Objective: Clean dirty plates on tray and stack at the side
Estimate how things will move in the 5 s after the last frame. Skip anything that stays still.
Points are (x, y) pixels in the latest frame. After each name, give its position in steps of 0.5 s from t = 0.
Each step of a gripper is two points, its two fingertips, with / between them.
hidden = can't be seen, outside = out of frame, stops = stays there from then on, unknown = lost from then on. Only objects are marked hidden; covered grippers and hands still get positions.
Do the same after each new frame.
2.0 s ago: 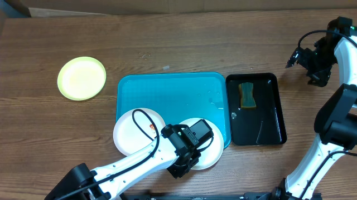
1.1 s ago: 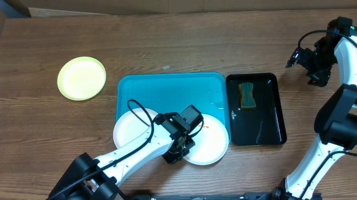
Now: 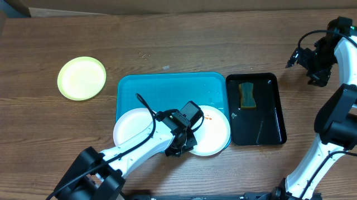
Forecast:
white plate: (205, 131) (207, 132) (194, 108) (193, 103) stops
robot's left gripper: (181, 150)/(186, 147) (181, 141)/(181, 141) (166, 112)/(167, 112) (167, 105)/(169, 105) (166, 105)/(172, 104) (166, 105)/(172, 103) (164, 105)/(174, 103) (158, 105)/(171, 101) (164, 107)/(172, 105) (162, 104)/(167, 103) (161, 104)/(167, 103)
robot's right gripper: (286, 68)/(308, 83) (286, 68)/(308, 83) (286, 68)/(308, 83) (287, 63)/(308, 78) (298, 89)/(298, 89) (293, 118)/(293, 118) (283, 122)/(283, 122) (288, 79)/(294, 83) (256, 71)/(268, 75) (241, 78)/(261, 82) (242, 94)/(250, 96)

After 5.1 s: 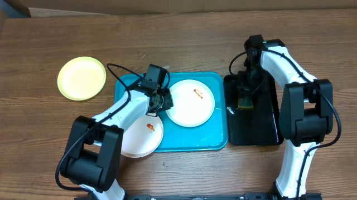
robot's right gripper: (242, 95)/(249, 96) (240, 95)/(254, 97) (240, 97)/(255, 99) (239, 91)/(255, 93) (238, 90)/(255, 93) (238, 91)/(255, 93) (239, 92)/(255, 94) (240, 96)/(253, 98) (245, 98)/(246, 98) (248, 99)/(248, 99) (251, 95)/(252, 95)

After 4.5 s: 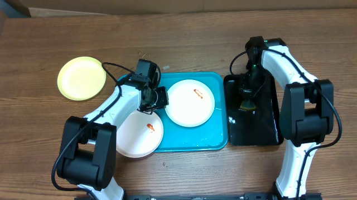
green and yellow sponge: (247, 97) (248, 96) (250, 94) (250, 93) (241, 94) (213, 89) (203, 91) (202, 94) (202, 96) (193, 102) (205, 97)
robot's right gripper: (248, 99)/(248, 99) (251, 95)/(252, 95) (253, 94)/(253, 94) (254, 95)/(254, 95) (241, 95)/(241, 95) (211, 89)/(212, 89) (205, 90)/(205, 90) (204, 92)/(204, 92) (199, 96)/(200, 95) (191, 104)/(191, 104) (196, 93)/(196, 93)

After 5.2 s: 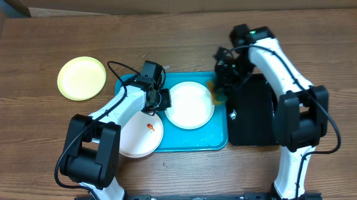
white plate: (190, 105) (190, 105) (190, 105) (190, 105) (190, 105) (190, 105) (190, 105) (188, 100) (186, 90) (208, 80) (245, 88)
green and yellow sponge: (216, 92) (237, 95) (249, 98) (249, 98) (249, 97) (248, 96) (248, 96) (248, 96) (248, 96) (248, 96) hidden
robot's left gripper: (164, 105)/(166, 105) (164, 105)/(166, 105) (164, 105)/(166, 105) (164, 105)/(166, 105) (164, 105)/(166, 105) (164, 105)/(166, 105) (164, 106)/(167, 105) (165, 104)/(165, 104) (157, 96)/(157, 96) (183, 78)/(183, 78) (220, 81)/(220, 81)
robot's right gripper: (216, 92)/(216, 92) (249, 93)/(249, 93) (242, 98)/(253, 99) (241, 98)/(255, 99) (242, 95)/(253, 95) (237, 92)/(258, 94) (239, 74)/(263, 77) (270, 68)/(295, 78) stops

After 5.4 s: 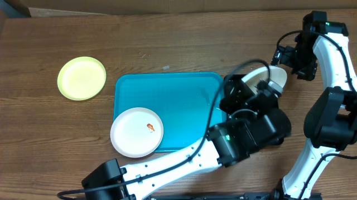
white plate: (261, 87) (254, 86) (184, 64) (146, 66) (114, 72) (81, 77) stops
robot's left gripper: (238, 81)/(238, 81) (232, 80)/(232, 80) (162, 66)/(162, 66) (66, 86)/(66, 86) (56, 92)/(58, 89) (70, 96)/(79, 83) (102, 119)/(116, 109) (104, 155)/(119, 145) (108, 153)/(121, 144) (104, 143)/(118, 132) (105, 140)/(119, 131)

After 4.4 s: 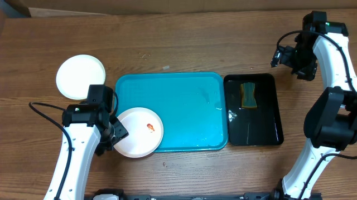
pale pink plate: (137, 132) (137, 132) (137, 132) (137, 132) (137, 132) (139, 130) (156, 114) (176, 107) (178, 108) stops
robot's left gripper: (105, 146)/(119, 136) (105, 139)/(118, 130) (107, 141)/(120, 132) (107, 139)/(119, 131) (108, 144)/(119, 137) (113, 141)/(115, 140) (132, 125)/(132, 125) (150, 113)/(151, 113) (150, 114)/(157, 111) (146, 114)/(152, 112) (154, 112)/(160, 111)

